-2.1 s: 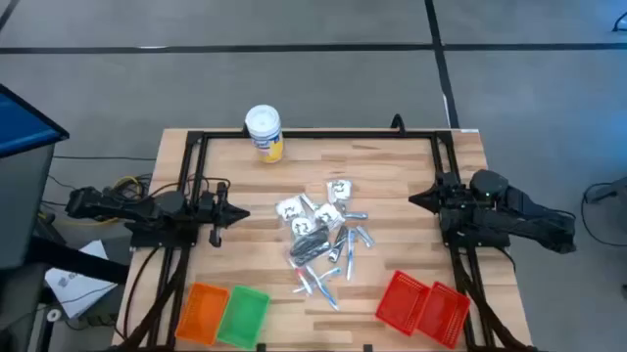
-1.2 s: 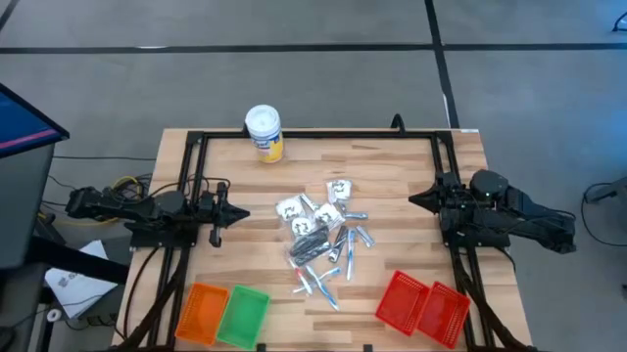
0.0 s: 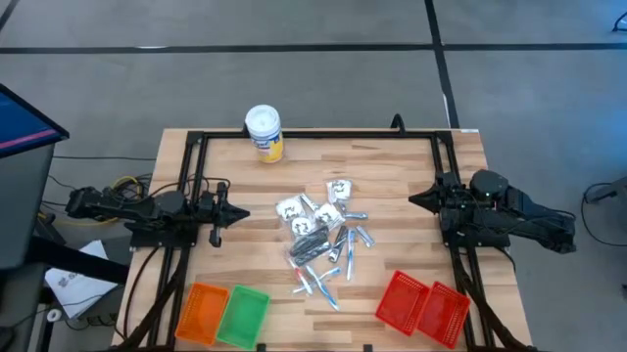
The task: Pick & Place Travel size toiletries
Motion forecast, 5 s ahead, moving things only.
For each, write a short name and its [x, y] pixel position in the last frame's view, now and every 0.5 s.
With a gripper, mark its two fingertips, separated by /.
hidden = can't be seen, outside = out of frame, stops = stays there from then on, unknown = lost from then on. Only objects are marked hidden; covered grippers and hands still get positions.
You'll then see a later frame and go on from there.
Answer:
robot's left gripper: [251, 214]/[251, 214] [245, 205]/[245, 205] [238, 169]/[238, 169] [237, 158]/[237, 158] [231, 153]/[231, 153] [240, 158]/[240, 158] [264, 158]/[264, 158] [277, 172]/[277, 172] [293, 185]/[293, 185] [296, 184]/[296, 184] [297, 188]/[297, 188]
robot's right gripper: [408, 199]/[408, 199] [408, 199]/[408, 199] [408, 199]/[408, 199] [421, 170]/[421, 170] [465, 128]/[465, 128] [469, 129]/[469, 129] [452, 138]/[452, 138] [404, 162]/[404, 162] [389, 172]/[389, 172] [377, 187]/[377, 187] [370, 193]/[370, 193]

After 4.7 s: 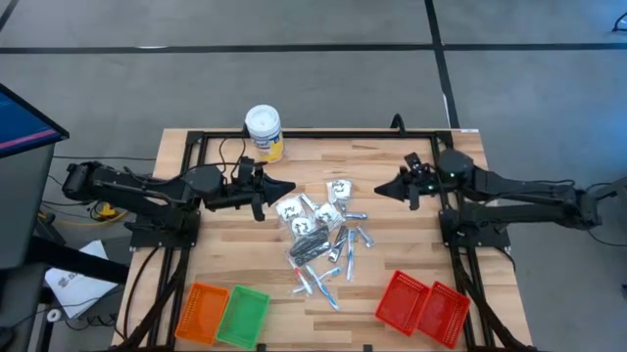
robot's left gripper: [296, 185]/[296, 185] [297, 193]/[297, 193] [309, 201]/[309, 201] [319, 214]/[319, 214] [318, 207]/[320, 215] [316, 198]/[320, 205] [313, 193]/[317, 197] [314, 186]/[317, 190] [316, 186]/[319, 190] [314, 185]/[317, 189] [311, 185]/[314, 188]
robot's right gripper: [374, 190]/[374, 190] [368, 197]/[368, 197] [366, 199]/[366, 199] [370, 206]/[370, 206] [372, 209]/[372, 206] [362, 208]/[364, 205] [358, 209]/[360, 207] [359, 196]/[361, 196] [353, 195]/[356, 195] stops

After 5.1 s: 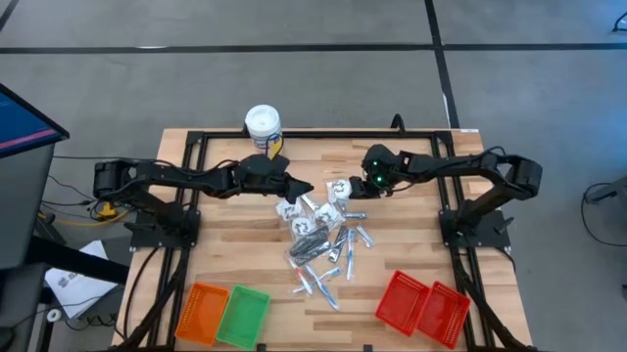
white vanity pack pouch: [339, 191] [339, 191] [339, 191] [339, 191] [337, 192] [337, 192] [337, 192] [337, 192] [337, 189] [341, 179] [344, 171]
robot's right gripper: [349, 197]/[356, 198] [351, 192]/[359, 193] [351, 190]/[358, 191] [346, 199]/[354, 200] [339, 200]/[346, 201] [341, 201]/[344, 201] [342, 201]/[343, 201] [343, 201]/[343, 201] [341, 198]/[341, 198] [343, 182]/[343, 182] [346, 171]/[346, 171]

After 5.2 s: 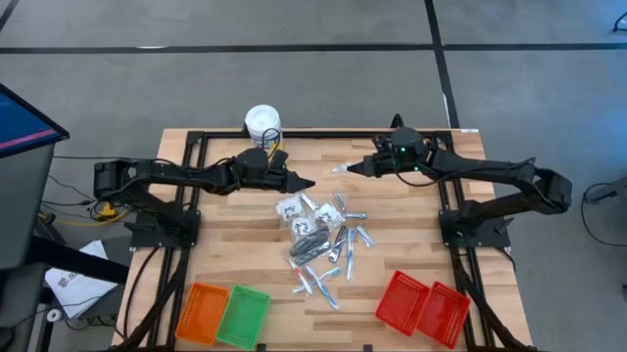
white vanity pack pouch: [345, 168] [348, 162] [351, 169] [352, 179] [353, 192] [358, 207] stops
robot's left gripper: [313, 183]/[315, 184] [314, 179]/[317, 180] [317, 185]/[319, 184] [320, 196]/[321, 194] [320, 212]/[321, 208] [321, 207]/[321, 202] [321, 206]/[321, 202] [320, 208]/[318, 204] [330, 220]/[328, 214] [343, 214]/[339, 206] [344, 210]/[339, 203]
robot's right gripper: [347, 169]/[347, 169] [353, 163]/[353, 163] [361, 168]/[361, 168] [361, 183]/[361, 183] [361, 194]/[361, 194] [365, 215]/[365, 215] [368, 224]/[368, 224] [365, 228]/[365, 228] [364, 228]/[364, 228] [365, 228]/[365, 228] [362, 221]/[362, 221]

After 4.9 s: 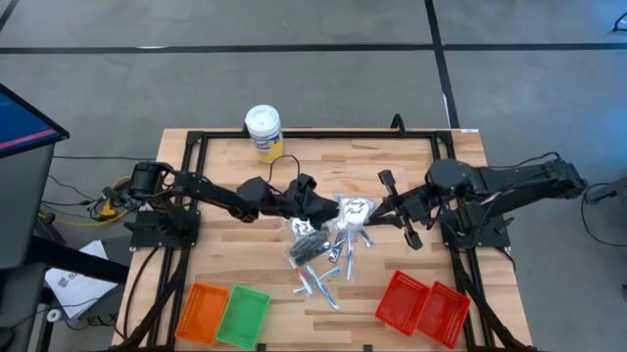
white vanity pack pouch: [356, 212] [354, 207] [353, 206] [352, 206] [352, 205] [352, 204] [352, 204] [352, 202] [351, 200] [350, 206] [347, 221]
robot's left gripper: [343, 211]/[339, 204] [345, 209]/[340, 203] [344, 212]/[340, 207] [343, 214]/[341, 211] [343, 213]/[342, 212] [343, 213]/[342, 212] [343, 213]/[342, 212] [342, 212]/[342, 212] [343, 207]/[342, 207] [342, 209]/[342, 209] [336, 226]/[336, 225]

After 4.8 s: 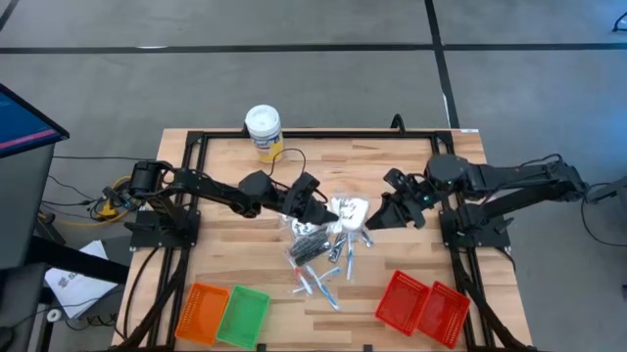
white vanity pack pouch: [349, 214] [345, 231] [342, 248] [344, 250] [346, 242] [347, 234] [348, 240] [349, 246] [352, 243] [354, 237] [354, 237]
robot's left gripper: [339, 220]/[339, 220] [328, 242]/[328, 242] [329, 253]/[328, 253] [331, 254]/[331, 254] [333, 250]/[333, 250] [334, 238]/[334, 238] [337, 235]/[337, 235] [338, 239]/[338, 239] [340, 243]/[340, 243] [341, 238]/[341, 238] [341, 237]/[341, 237]
robot's right gripper: [367, 227]/[366, 226] [364, 213]/[363, 214] [363, 208]/[364, 208] [353, 218]/[354, 218] [355, 221]/[355, 222] stops

